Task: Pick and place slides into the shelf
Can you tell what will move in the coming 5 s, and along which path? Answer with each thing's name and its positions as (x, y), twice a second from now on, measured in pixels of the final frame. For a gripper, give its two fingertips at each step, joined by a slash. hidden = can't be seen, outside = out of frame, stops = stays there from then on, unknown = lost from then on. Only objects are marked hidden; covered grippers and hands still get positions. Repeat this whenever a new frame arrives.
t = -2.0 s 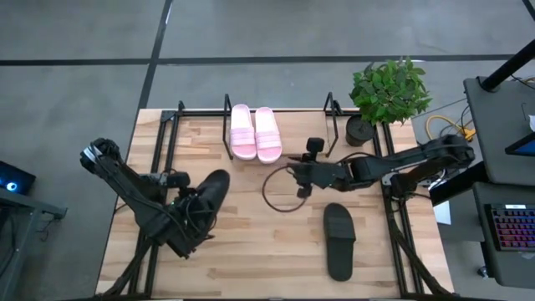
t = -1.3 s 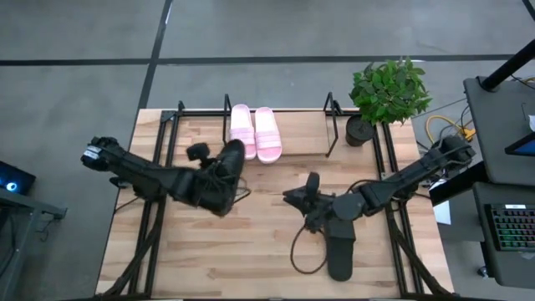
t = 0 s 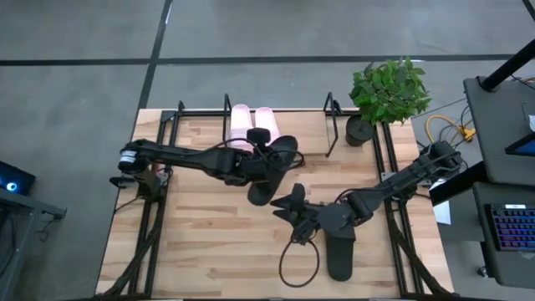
black slide sandal: (273, 171) (279, 173) (282, 174) (284, 175) (278, 180) (271, 185) (267, 189) (268, 192) (269, 194) (275, 188) (284, 178)
robot's left gripper: (275, 149)/(275, 149) (283, 151)/(283, 151) (287, 151)/(287, 151) (290, 152)/(290, 152) (291, 157)/(291, 157) (280, 158)/(280, 158) (277, 170)/(277, 170) (281, 172)/(281, 172) (280, 172)/(280, 174) (266, 159)/(265, 174) (259, 175)/(257, 188)
robot's right gripper: (273, 212)/(271, 203) (274, 208)/(272, 201) (274, 205)/(271, 198) (272, 204)/(270, 197) (272, 197)/(271, 194) (281, 196)/(280, 188) (296, 183)/(295, 174) (293, 176)/(293, 168) (291, 177)/(291, 176) (298, 169)/(298, 168) (300, 166)/(300, 165)

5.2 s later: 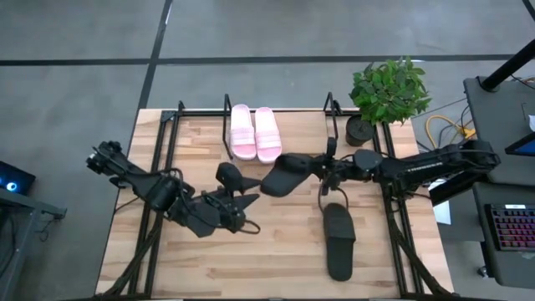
black slide sandal: (288, 174) (286, 176) (282, 172) (277, 164) (272, 157) (269, 154) (268, 153) (267, 153) (266, 151) (267, 150) (271, 146)
robot's left gripper: (261, 181)/(259, 193) (263, 186)/(262, 200) (270, 180)/(269, 194) (273, 186)/(273, 188) (267, 174)/(267, 176) (254, 167)/(254, 169) (259, 168)/(259, 170) (259, 168)/(259, 170) (260, 166)/(259, 168) (261, 164)/(261, 166) (262, 162)/(261, 169)
robot's right gripper: (300, 165)/(300, 164) (300, 166)/(300, 165) (300, 166)/(300, 165) (300, 166)/(300, 164) (298, 168)/(299, 159) (297, 161)/(300, 152) (287, 156)/(289, 143) (273, 150)/(274, 137) (275, 138)/(277, 125) (275, 135)/(276, 128) (278, 130)/(278, 130)

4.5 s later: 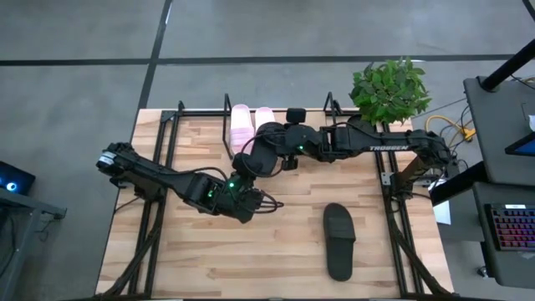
black slide sandal: (267, 150) (271, 146) (277, 141) (282, 135) (289, 133) stops
robot's left gripper: (261, 164)/(261, 166) (262, 162)/(261, 169) (248, 163)/(249, 179) (229, 157)/(233, 174) (219, 155)/(224, 171) (221, 156)/(225, 172) stops
robot's right gripper: (275, 135)/(276, 128) (278, 130)/(278, 130) (279, 121)/(279, 121) (285, 119)/(285, 119) (294, 118)/(294, 118) (294, 118)/(294, 118) (293, 121)/(293, 121) (292, 123)/(292, 121) (292, 125)/(292, 118) (293, 125)/(294, 116) (294, 125)/(296, 116)

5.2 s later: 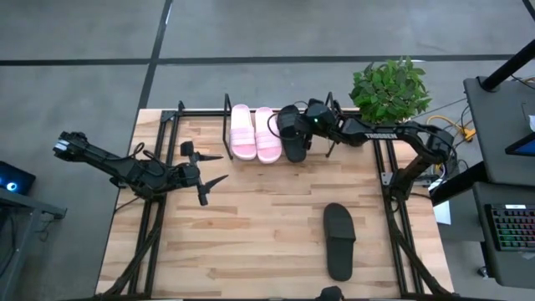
robot's right gripper: (294, 126)/(297, 116) (303, 140)/(304, 131) (308, 141)/(308, 140) (307, 142)/(307, 142) (305, 147)/(305, 147) (303, 149)/(303, 149) (303, 148)/(303, 148) (303, 152)/(304, 144) (307, 188)/(305, 175) (322, 220)/(320, 205) (338, 235)/(337, 222)

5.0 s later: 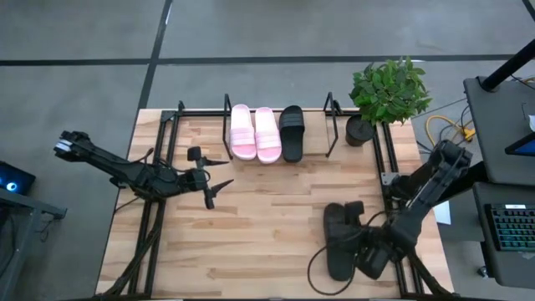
black slide sandal: (339, 241) (339, 241) (339, 241) (338, 240) (317, 215) (312, 171) (303, 170) (304, 137) (311, 128) (313, 129) (316, 128)
robot's left gripper: (229, 162)/(233, 178) (231, 163)/(235, 178) (230, 163)/(235, 178) (230, 163)/(235, 178) (230, 163)/(235, 178) (228, 160)/(233, 175) (224, 157)/(229, 172) (221, 154)/(226, 170) stops
robot's right gripper: (338, 235)/(337, 222) (338, 241)/(337, 229) (337, 234)/(336, 224) (337, 225)/(337, 224) (320, 201)/(320, 201) (319, 156)/(319, 156) (303, 146)/(303, 145) (305, 119)/(305, 119) (312, 112)/(312, 111) (313, 113)/(313, 113) (318, 110)/(318, 110)

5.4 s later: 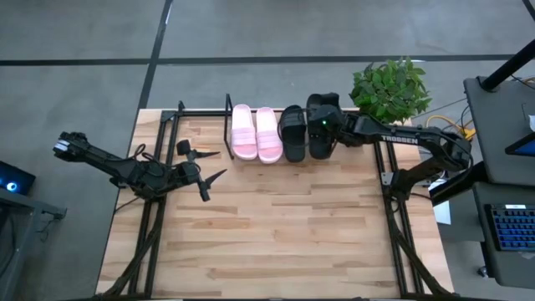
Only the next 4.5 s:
robot's right gripper: (319, 111)/(319, 111) (318, 117)/(318, 117) (315, 119)/(315, 119) (315, 122)/(315, 118) (317, 123)/(318, 114) (310, 126)/(311, 116) (290, 147)/(292, 138) (292, 185)/(293, 181) (317, 166)/(317, 166) (339, 162)/(339, 162)

